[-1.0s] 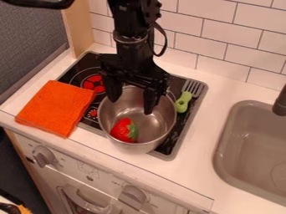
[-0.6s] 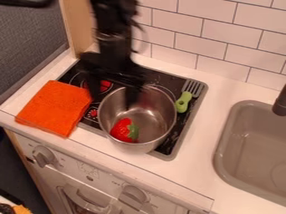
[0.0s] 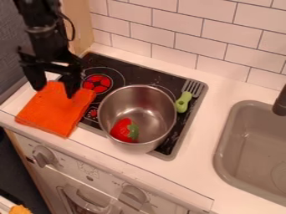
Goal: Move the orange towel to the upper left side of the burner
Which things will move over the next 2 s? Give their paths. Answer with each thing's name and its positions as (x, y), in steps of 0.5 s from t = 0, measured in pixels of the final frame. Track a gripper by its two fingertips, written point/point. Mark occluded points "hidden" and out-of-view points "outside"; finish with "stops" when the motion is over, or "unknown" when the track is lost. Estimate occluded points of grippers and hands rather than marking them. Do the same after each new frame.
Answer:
orange towel: (56, 108) (56, 108) (60, 102) (93, 78) (114, 69)
black robot gripper: (39, 90)/(70, 98) (32, 101)/(61, 109) (37, 102)/(64, 108) (74, 74)/(99, 79) (95, 63)/(119, 68)

